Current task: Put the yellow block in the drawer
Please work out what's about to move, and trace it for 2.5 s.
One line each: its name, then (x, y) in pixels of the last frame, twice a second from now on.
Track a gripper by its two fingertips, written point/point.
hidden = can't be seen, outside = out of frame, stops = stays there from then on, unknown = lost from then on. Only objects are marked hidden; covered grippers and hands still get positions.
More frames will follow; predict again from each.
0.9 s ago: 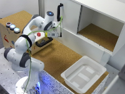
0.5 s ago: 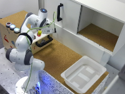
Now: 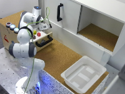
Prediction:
yellow block: (35, 32) (36, 35) (38, 38) stops
gripper: (36, 30)/(34, 31) (37, 33)/(35, 34) (39, 36)/(37, 37) (40, 34)/(37, 36) (39, 30)/(33, 33) (37, 26)/(30, 28)

